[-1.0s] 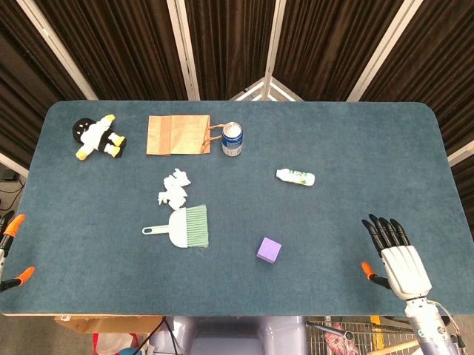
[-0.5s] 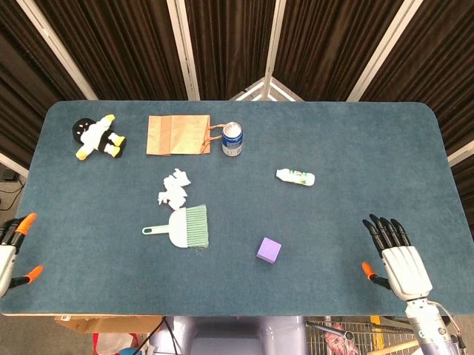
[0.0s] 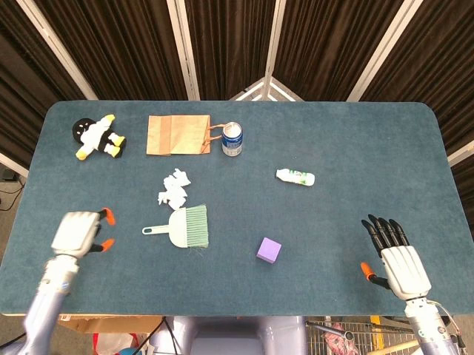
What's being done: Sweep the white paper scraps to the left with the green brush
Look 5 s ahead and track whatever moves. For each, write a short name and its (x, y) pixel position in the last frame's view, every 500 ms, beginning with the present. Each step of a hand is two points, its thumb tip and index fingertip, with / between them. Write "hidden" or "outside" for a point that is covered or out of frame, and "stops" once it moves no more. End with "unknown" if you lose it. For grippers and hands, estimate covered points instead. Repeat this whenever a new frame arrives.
green hand brush: (181, 228) (181, 228) (181, 228) (181, 224) (182, 215) (182, 186) (170, 190) (141, 182) (156, 179) (159, 189) (106, 174)
white paper scrap: (181, 177) (181, 177) (181, 177) (181, 177) (181, 177) (181, 177) (179, 177) (167, 175) hidden (156, 177) (141, 175)
white paper scrap: (166, 197) (166, 197) (166, 197) (166, 197) (166, 197) (166, 197) (166, 197) hidden hidden hidden (131, 189)
white paper scrap: (171, 183) (171, 183) (171, 183) (171, 183) (171, 183) (171, 183) hidden (168, 186) hidden hidden (152, 192)
white paper scrap: (177, 198) (177, 198) (177, 198) (177, 198) (177, 198) (177, 198) hidden (171, 198) (177, 200) hidden (169, 190)
left robot hand: (113, 240)/(113, 223) (146, 238)/(148, 222) (159, 237)/(161, 223) (159, 232)/(161, 219) (161, 219)/(163, 207) (162, 188)/(164, 177) (151, 194)/(152, 183) (121, 187)/(121, 176) (135, 184)/(136, 172) (138, 193)/(139, 183) (84, 182)/(83, 171)

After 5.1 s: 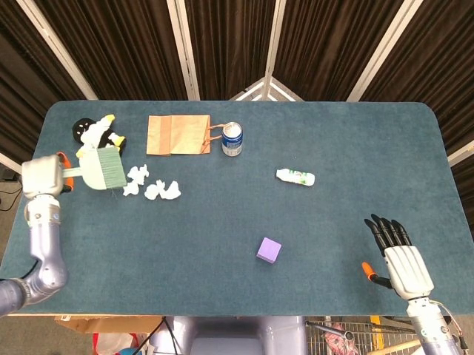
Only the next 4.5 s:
green hand brush: (93, 169) (144, 177) (151, 188) (107, 176) (93, 167) (138, 188) (117, 188) (96, 175) (124, 208) (152, 248)
white paper scrap: (152, 192) (147, 183) hidden hidden (145, 200) (147, 200) (134, 191) (140, 197) (144, 202) (144, 203)
white paper scrap: (169, 190) (169, 190) hidden hidden (112, 181) (112, 181) hidden hidden (112, 181) (112, 181)
left robot hand: (70, 178)/(69, 167) (122, 184)/(122, 173) (131, 193)/(131, 182) (84, 185)/(82, 174) (69, 178)/(67, 167) (117, 194)/(116, 183) (96, 194)/(94, 183) (73, 185)/(71, 174) (99, 216)/(100, 203) (116, 257)/(118, 221)

